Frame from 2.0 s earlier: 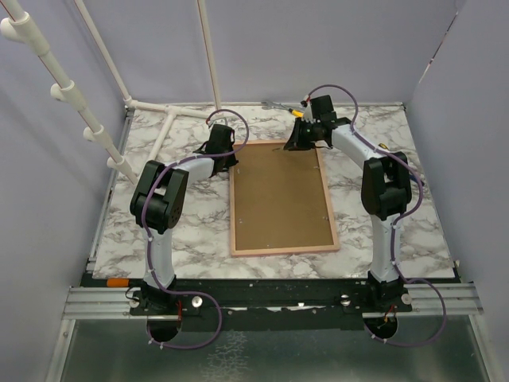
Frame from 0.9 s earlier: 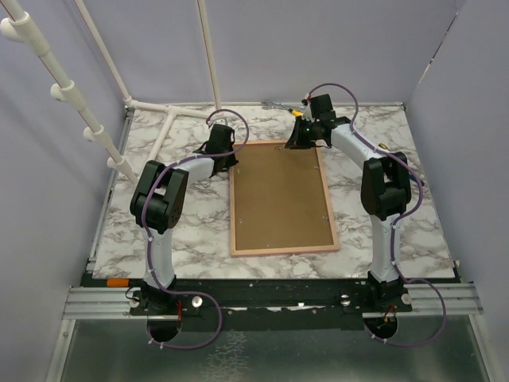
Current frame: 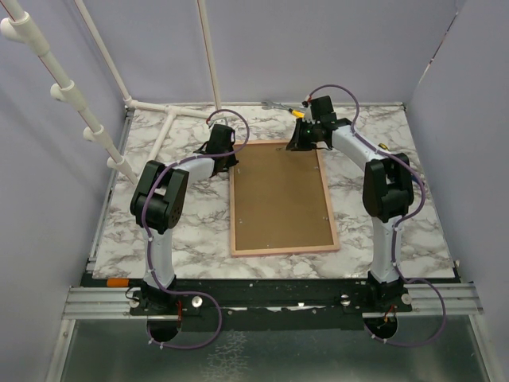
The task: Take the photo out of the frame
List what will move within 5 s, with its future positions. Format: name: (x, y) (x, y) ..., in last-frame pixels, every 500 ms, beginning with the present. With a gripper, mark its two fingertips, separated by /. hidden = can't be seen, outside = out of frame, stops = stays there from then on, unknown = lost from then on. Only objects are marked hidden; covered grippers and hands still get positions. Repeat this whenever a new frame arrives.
small clear-handled screwdriver: (293, 146) (297, 151) (302, 155) (310, 160) (317, 165) (316, 171) (313, 179) (311, 184) stops
robot's left gripper: (229, 159)/(232, 159) (229, 159)/(232, 159) (229, 159)/(232, 159) (226, 158)/(231, 157) (237, 157)/(246, 155) (248, 162)/(268, 168) (268, 162)/(287, 184) (292, 168)/(300, 190) (301, 180)/(304, 193) (307, 191)/(307, 192) (311, 189)/(311, 189)
robot's right gripper: (290, 150)/(291, 150) (292, 151)/(293, 152) (292, 153)/(294, 154) (308, 163)/(310, 163) (315, 166)/(316, 166) (312, 173)/(314, 173) (313, 180)/(315, 180) (309, 188)/(311, 188) (307, 190)/(309, 190) (306, 193)/(310, 193) (311, 183)/(321, 180)

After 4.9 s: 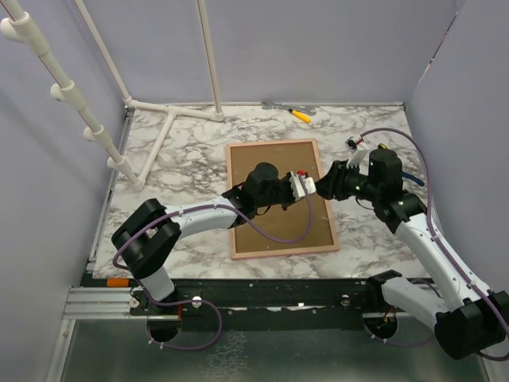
small clear-handled screwdriver: (308, 189) (312, 176) (312, 174) (312, 176) (315, 173) (313, 175) (307, 178) (301, 183) (298, 187) (296, 184) (291, 178)
robot's left gripper: (309, 191)/(309, 191) (318, 182)/(318, 182) (319, 181)/(319, 181) (320, 182)/(320, 182) (318, 182)/(321, 186) (291, 165)/(312, 172) (290, 170)/(305, 171) (295, 172)/(304, 172) (298, 172)/(303, 172) (300, 173)/(300, 173) (284, 166)/(284, 166)
robot's right gripper: (310, 187)/(318, 186) (316, 171)/(326, 167) (315, 167)/(323, 163) (311, 169)/(315, 167) (311, 170)/(312, 170) (310, 171)/(310, 171) (305, 174)/(305, 174) (297, 180)/(298, 179) (293, 182)/(294, 181) (291, 185)/(296, 179) (294, 192)/(305, 184)

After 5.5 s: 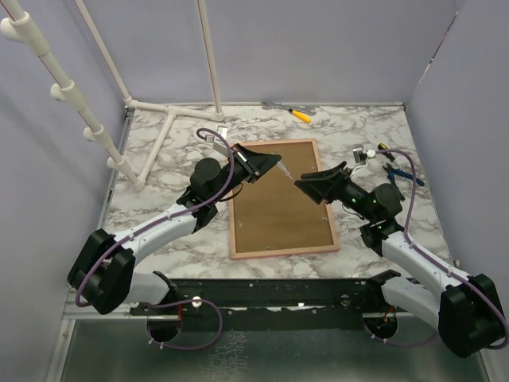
small clear-handled screwdriver: (285, 170) (284, 161) (283, 160) (283, 160) (282, 161) (282, 163) (283, 171) (286, 185) (283, 196) (275, 208) (273, 209)
robot's left gripper: (279, 156)/(280, 156) (274, 144)/(274, 144) (273, 144)/(273, 144) (273, 146)/(274, 145) (273, 147)/(273, 147) (273, 147)/(273, 147) (263, 157)/(272, 150) (243, 175)/(261, 169) (241, 189)/(256, 184) (254, 192)/(261, 189) (265, 203)/(270, 201)
robot's right gripper: (297, 180)/(301, 175) (301, 173)/(300, 172) (299, 170)/(298, 170) (295, 167)/(295, 167) (294, 168)/(292, 169) (290, 170)/(290, 170) (294, 178)/(294, 178) (299, 194)/(299, 194) (296, 202)/(296, 201) (289, 211)/(289, 211) (285, 209)/(285, 209)

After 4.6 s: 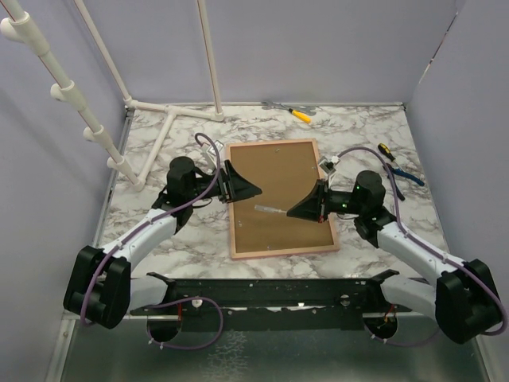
wooden picture frame: (278, 197) (278, 197) (278, 197) (278, 197) (278, 197) (278, 197) (278, 197) (278, 197) (277, 196) (270, 196) (266, 195)
small clear-handled screwdriver: (274, 210) (273, 209) (273, 207) (272, 206) (272, 206) (267, 205) (259, 204) (236, 190) (233, 191) (235, 188) (250, 181)
robot's left gripper: (255, 193)/(262, 190) (266, 204)/(271, 202) (268, 203)/(271, 202) (269, 205)/(271, 204) (270, 205)/(271, 205) (270, 206)/(271, 206) (257, 202)/(258, 202) (235, 189)/(237, 188) (233, 192)/(235, 191) (235, 187)/(237, 186) (244, 187)/(246, 186)
robot's right gripper: (288, 213)/(288, 213) (285, 209)/(285, 209) (284, 209)/(284, 209) (282, 207)/(282, 206) (282, 206)/(282, 206) (283, 205)/(285, 196) (298, 180)/(316, 178) (314, 189)/(335, 196) (315, 200)/(334, 208) (309, 204)/(322, 208) (309, 198)/(314, 199)

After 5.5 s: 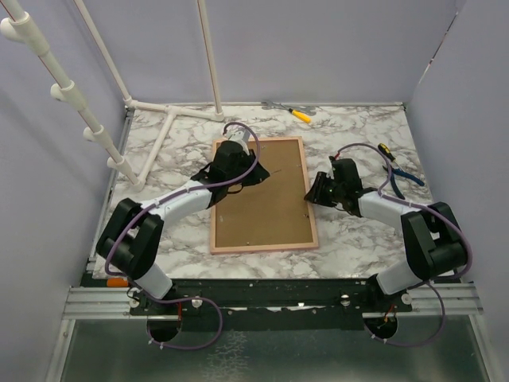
small clear-handled screwdriver: (266, 174) (272, 167) (278, 162) (282, 162) (286, 163) (288, 167) (289, 171) (286, 171) (282, 170) (283, 177) (284, 183)
robot's left gripper: (266, 174)/(268, 174) (275, 162)/(277, 162) (280, 160)/(282, 160) (283, 160)/(285, 160) (288, 163)/(290, 162) (289, 167)/(290, 166) (288, 172)/(290, 171) (289, 177)/(291, 177) (284, 171)/(286, 171) (278, 184)/(280, 184) (283, 185)/(285, 185)
robot's right gripper: (305, 198)/(312, 199) (303, 184)/(310, 186) (304, 186)/(309, 187) (305, 188)/(308, 188) (305, 188)/(308, 188) (305, 188)/(308, 188) (305, 188)/(308, 188) (305, 188)/(308, 188) (306, 179)/(317, 181) (301, 168)/(321, 172) (294, 169)/(309, 177)

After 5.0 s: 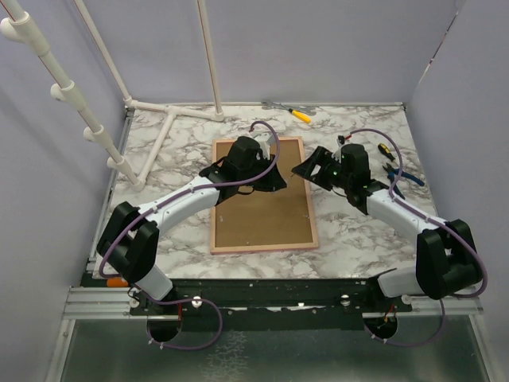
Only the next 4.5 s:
small clear-handled screwdriver: (284, 183) (284, 183) (285, 185) (285, 186) (285, 187) (284, 186) (282, 181) (284, 175) (286, 168) (288, 163)
robot's left gripper: (284, 185)/(286, 185) (284, 183)/(286, 183) (284, 184)/(286, 184) (284, 184)/(286, 184) (284, 184)/(285, 185) (284, 185)/(285, 186) (285, 182)/(287, 182) (282, 173)/(284, 174) (291, 165)/(293, 165) (289, 159)/(290, 159)
robot's right gripper: (293, 170)/(308, 177) (293, 175)/(303, 181) (293, 179)/(302, 183) (292, 182)/(301, 186) (290, 184)/(298, 188) (289, 185)/(298, 189) (289, 180)/(306, 186) (310, 174)/(329, 180) (310, 188)/(318, 190) (306, 195)/(314, 197)

